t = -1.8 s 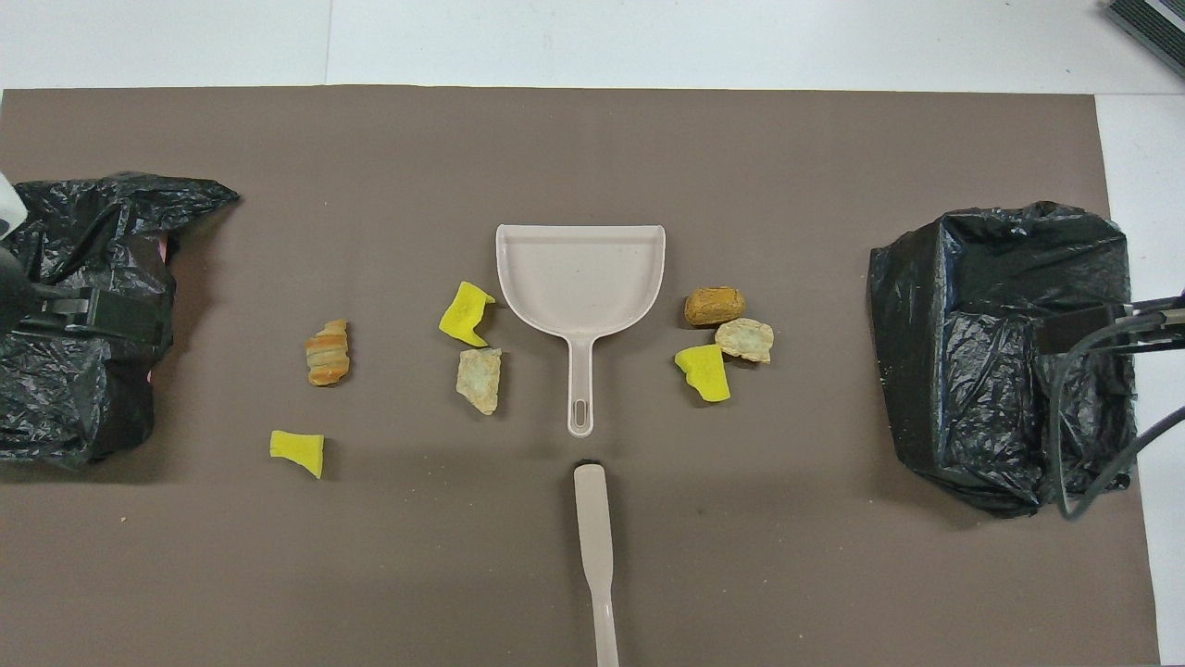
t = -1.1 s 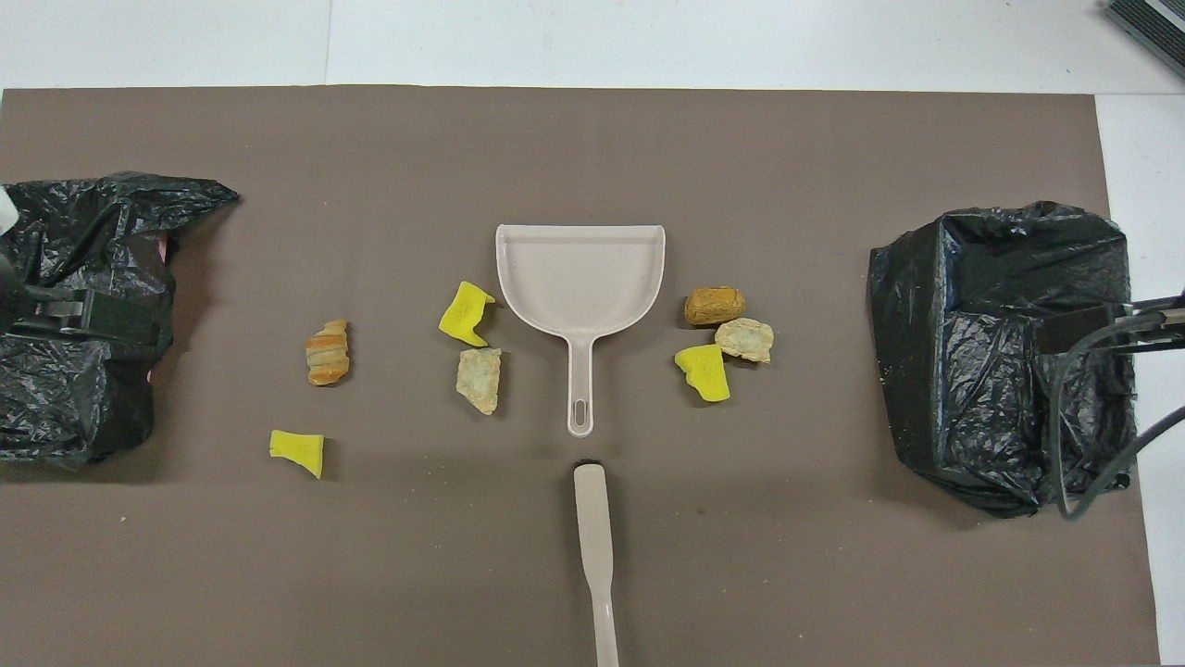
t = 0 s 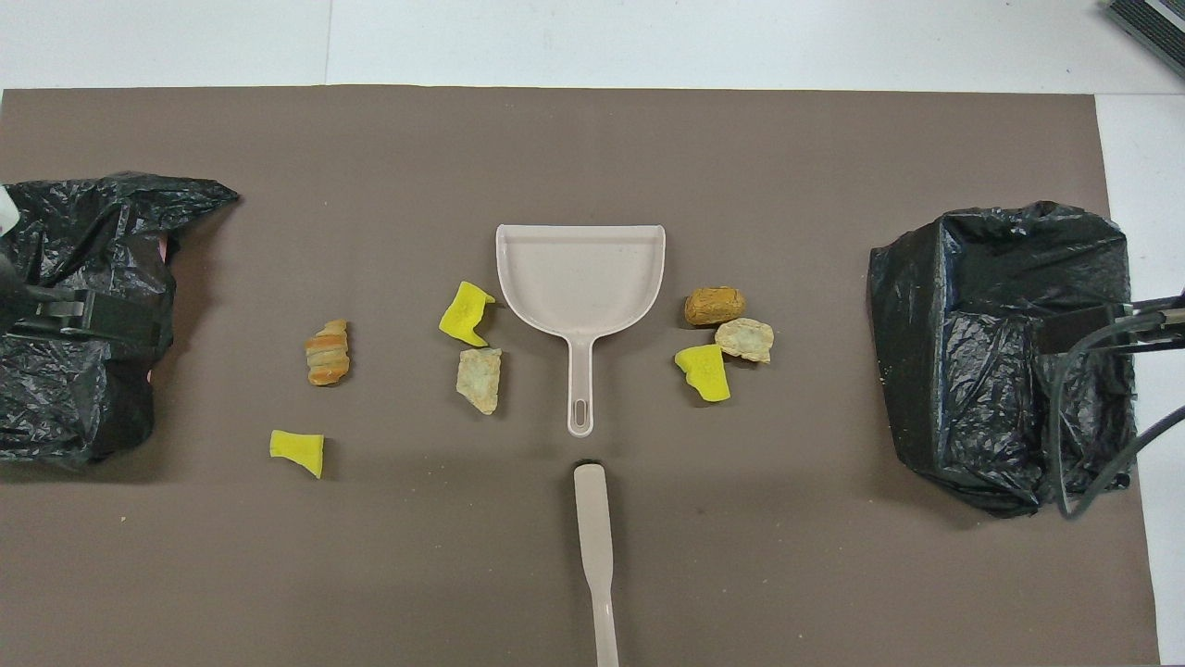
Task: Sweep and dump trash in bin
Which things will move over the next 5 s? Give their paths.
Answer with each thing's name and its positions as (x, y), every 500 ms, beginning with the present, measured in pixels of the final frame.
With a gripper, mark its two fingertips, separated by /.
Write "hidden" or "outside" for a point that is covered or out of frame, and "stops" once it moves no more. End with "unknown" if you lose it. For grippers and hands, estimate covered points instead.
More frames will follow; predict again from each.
beige hand brush: (598, 572) (598, 572) (598, 572) (598, 572) (598, 572) (598, 572) (598, 572) (598, 572) (602, 572) (567, 553) (502, 519)
robot's left gripper: (147, 332)/(41, 329) (153, 333)/(48, 329) (161, 334)/(56, 329) (206, 344)/(104, 334) (313, 389)/(221, 371) (469, 455)/(383, 439) (580, 538)/(502, 526) (635, 618)/(563, 604) (628, 620)/(583, 616) (596, 596)/(576, 596) (533, 579)/(512, 581)

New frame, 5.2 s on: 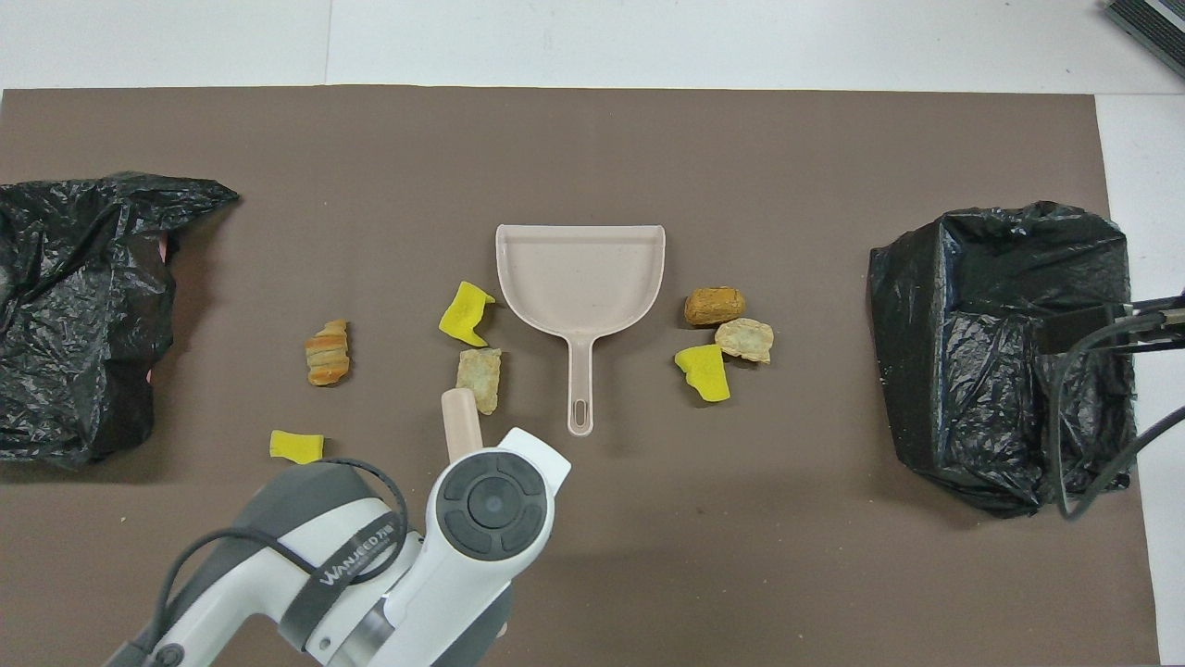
beige hand brush: (474, 504) (365, 483) (310, 488) (316, 483) (342, 442) (311, 405) (266, 379) (284, 368) (292, 367) stops
striped croissant piece: (328, 352) (328, 352) (328, 352) (328, 352) (342, 322) (344, 317) (344, 317) (344, 317) (348, 317) stops
yellow sponge scrap with green back: (298, 450) (298, 450) hidden hidden (378, 369) stops
robot's left gripper: (493, 541)/(471, 546) (390, 499)/(372, 513) (338, 536)/(320, 550) (344, 514)/(325, 524) (361, 469)/(341, 474) (328, 442)/(307, 446) (264, 412)/(244, 414) (290, 402)/(270, 404) (300, 401)/(281, 402) stops
robot's right gripper: (1151, 332)/(1043, 340) (1151, 332)/(1043, 340) (1151, 332)/(1043, 340) (1154, 333)/(1047, 340) (1174, 334)/(1065, 339) (1136, 354)/(1030, 362) (831, 325)/(747, 335) (694, 343)/(619, 341) (614, 371)/(545, 365) (606, 370)/(548, 365) (592, 361)/(570, 360)

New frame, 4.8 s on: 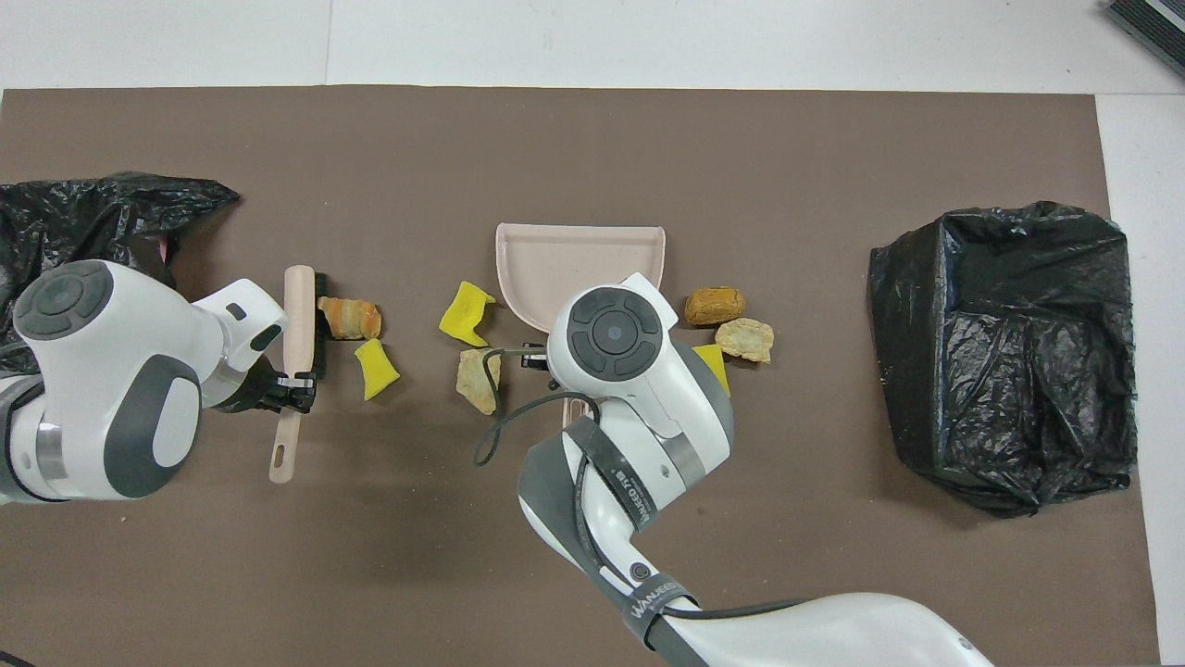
beige dustpan: (580, 300) (592, 295) (611, 306) (629, 337) (617, 356) (598, 380) (576, 380) (563, 380) stops
beige hand brush: (294, 367) (305, 370) (322, 378) (333, 384) (337, 391) (365, 396) (428, 418) (493, 439) (512, 451) (472, 438) (430, 418)
striped croissant piece: (350, 317) (359, 320) (372, 326) (383, 332) (387, 333) (406, 341) (468, 359) (528, 374) (558, 382) stops
yellow sponge scrap with green back: (376, 369) (377, 371) (380, 374) (383, 376) (383, 378) (398, 384) (462, 402) (523, 420) (549, 430) stops
yellow sponge scrap: (465, 313) (465, 313) (465, 313) (465, 313) (465, 313) (465, 313) (481, 310) (503, 314) (518, 324) stops
pale bread chunk: (480, 378) (480, 378) (480, 378) (480, 378) (480, 378) (480, 378) (522, 395) (565, 403) (587, 404) stops
robot's left gripper: (302, 401)/(284, 403) (309, 402)/(290, 403) (332, 413)/(313, 414) (342, 419)/(323, 420) (346, 426)/(327, 428) (379, 431)/(360, 433) (433, 446)/(415, 448) (521, 481)/(502, 483) (534, 483)/(514, 485) (489, 473)/(469, 475) (443, 448)/(423, 452)
robot's right gripper: (590, 364)/(562, 362) (622, 353)/(599, 357) (696, 353)/(680, 373) (715, 347)/(709, 370) (698, 358)/(693, 381) (676, 379)/(672, 401) (649, 387)/(644, 409) stops

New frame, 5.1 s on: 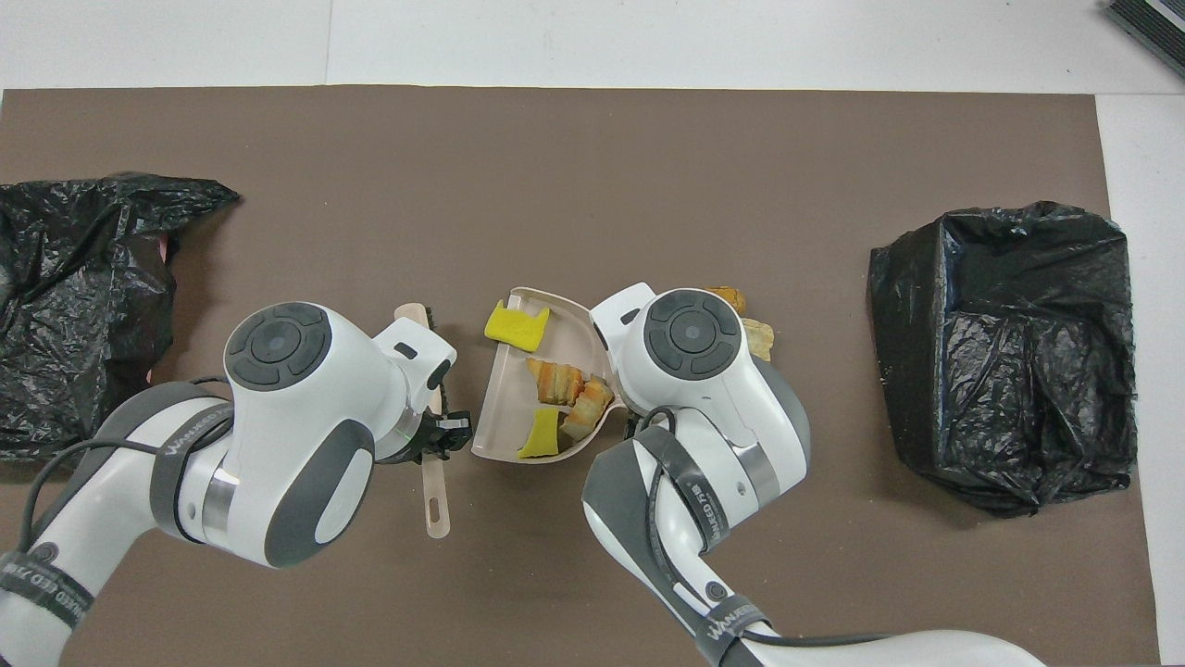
beige dustpan: (563, 380) (563, 380) (568, 376) (607, 351) (666, 327) (788, 311) (967, 324) (1085, 339) (1129, 343) (1134, 347) (1091, 329)
beige hand brush: (424, 415) (418, 426) (415, 437) (418, 438) (440, 454) (506, 508) (533, 542) stops
striped croissant piece: (556, 382) (556, 382) (561, 378) (600, 354) (657, 330) (772, 313) (948, 324) (1080, 339) (1085, 344) (997, 375) (966, 387)
yellow sponge scrap with green back: (541, 434) (541, 434) (546, 430) (582, 407) (635, 385) (749, 371) (927, 384) (1056, 402) (1067, 412) hidden hidden
yellow sponge scrap: (517, 326) (517, 326) (523, 322) (564, 295) (628, 269) (756, 250) (937, 264) (1065, 285) (1073, 296) (1027, 301) hidden
pale bread chunk: (585, 408) (585, 408) (591, 404) (633, 383) (693, 363) (814, 352) (995, 367) (1128, 378) (1135, 379) (1031, 408) (988, 423)
robot's left gripper: (442, 448)/(422, 452) (436, 460)/(416, 464) (433, 467)/(414, 472) (433, 467)/(414, 472) (453, 478)/(434, 483) (532, 547)/(513, 551) (552, 575)/(531, 580) (553, 536)/(487, 550) (492, 447)/(420, 468) (376, 341)/(302, 359) (275, 331)/(191, 335)
robot's right gripper: (643, 387)/(638, 409) (643, 387)/(638, 409) (645, 385)/(639, 407) (654, 367)/(649, 389) (764, 345)/(759, 369) (890, 342)/(882, 366) (1103, 362)/(1096, 386) outside outside outside outside

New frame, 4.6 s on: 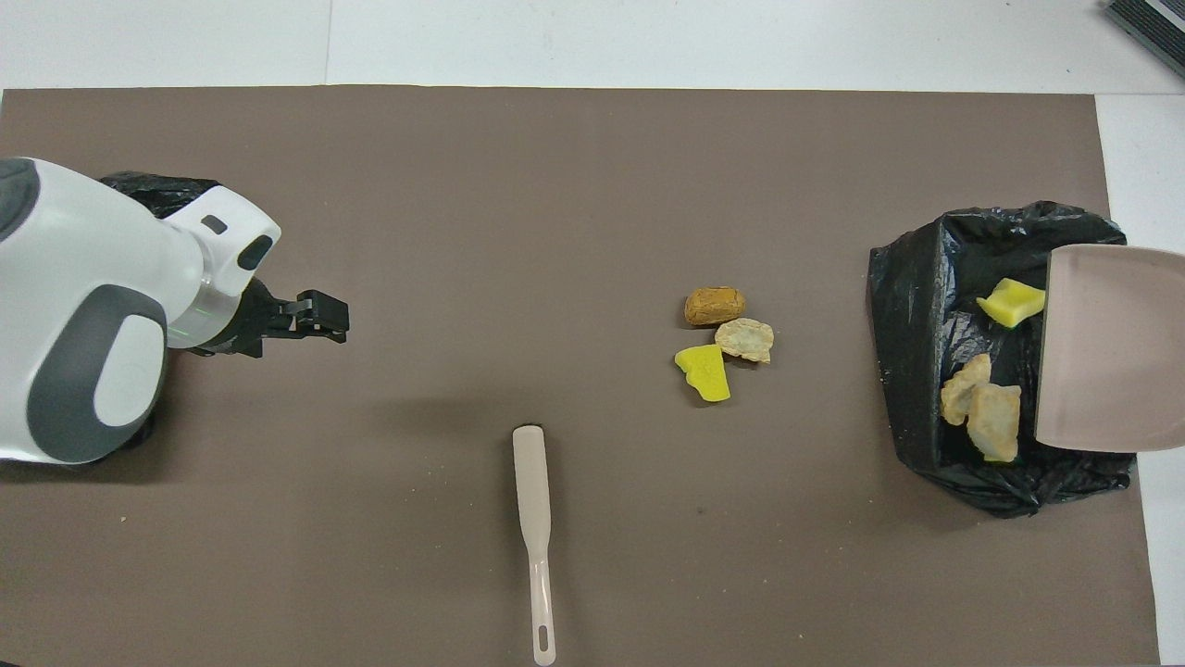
beige dustpan: (1135, 348) (1074, 321) (1013, 295) (794, 267) (632, 261) (561, 267) (546, 270) stops
robot's left gripper: (339, 331)/(261, 346) (261, 331)/(175, 334) (197, 311)/(103, 315) (187, 313)/(90, 317) (176, 327)/(77, 331) (176, 329)/(77, 332) (177, 333)/(78, 334) (194, 330)/(96, 329) (315, 325)/(229, 312) (446, 317)/(369, 304) (539, 333)/(466, 325)
robot's right gripper: outside outside (1138, 344)/(1117, 370) (841, 351)/(814, 363) (648, 331)/(623, 334) (572, 337)/(549, 339) (583, 321)/(525, 325) (586, 383)/(508, 395) (572, 522)/(498, 543) (574, 565)/(507, 589) (552, 570)/(533, 575)

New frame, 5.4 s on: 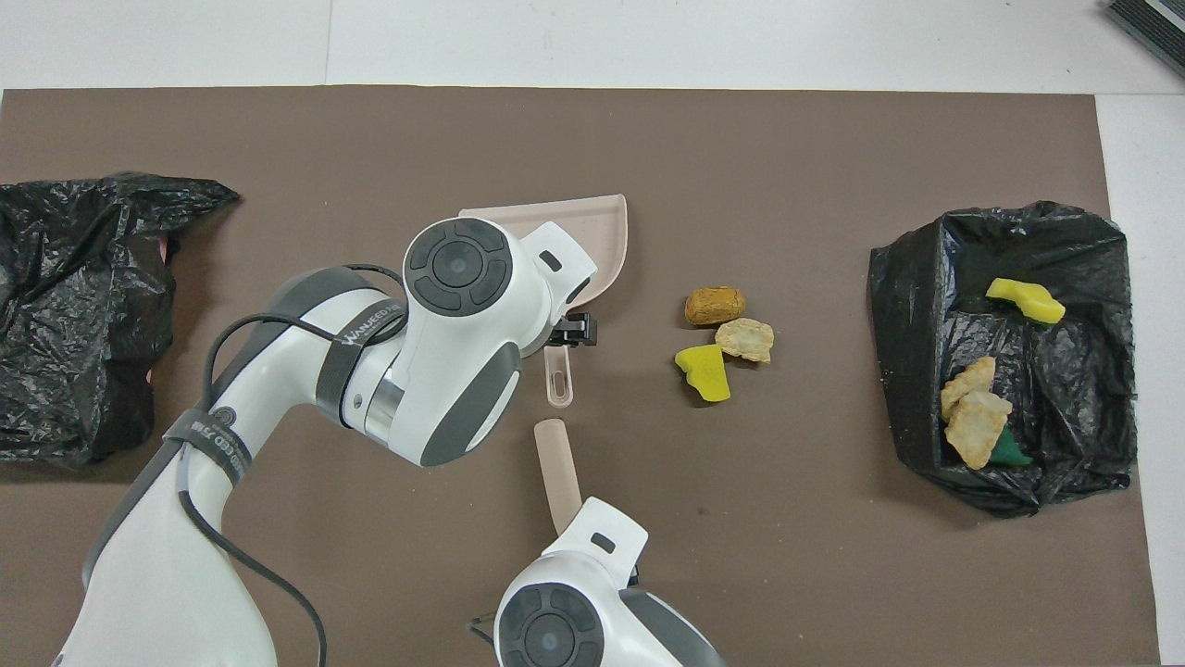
beige dustpan: (546, 272) (546, 272) (546, 272) (528, 246) (519, 249) (526, 282) (544, 325) (553, 354) (562, 367) (557, 389) (560, 412)
beige hand brush: (572, 530) (704, 521) (835, 417) (829, 371) (791, 370) (750, 382) (711, 396) (661, 409) (616, 416) (689, 445) (691, 509)
golden brown nugget: (715, 306) (715, 306) (715, 306) (715, 306) (713, 304) (695, 302) (665, 307) (610, 304) (584, 323) (580, 345) (583, 364)
pale oval bread piece: (744, 339) (744, 339) (744, 339) (744, 339) (740, 341) (707, 344) (672, 351) (619, 357) (573, 375) (562, 395) (566, 416)
yellow sponge scrap: (704, 371) (704, 371) (704, 371) (704, 371) (702, 371) (689, 375) (663, 395) (643, 422) hidden (654, 439) (654, 441)
robot's left gripper: (569, 336)/(497, 335) (584, 340)/(514, 344) (589, 358)/(537, 361) (548, 336)/(525, 337) (474, 335)/(453, 324) (447, 348)/(433, 330) (440, 356)/(434, 334) (448, 360)/(448, 337) (458, 374)/(459, 351) (448, 378)/(452, 356) (449, 402)/(453, 379)
robot's right gripper: (588, 566)/(568, 571) (722, 566)/(700, 570) (856, 459)/(834, 466) (854, 396)/(834, 403) (816, 397)/(797, 403) (762, 413)/(743, 415) (718, 434)/(699, 433) (671, 449)/(653, 449) (614, 461)/(594, 461) (701, 486)/(679, 484) (712, 568)/(691, 568)

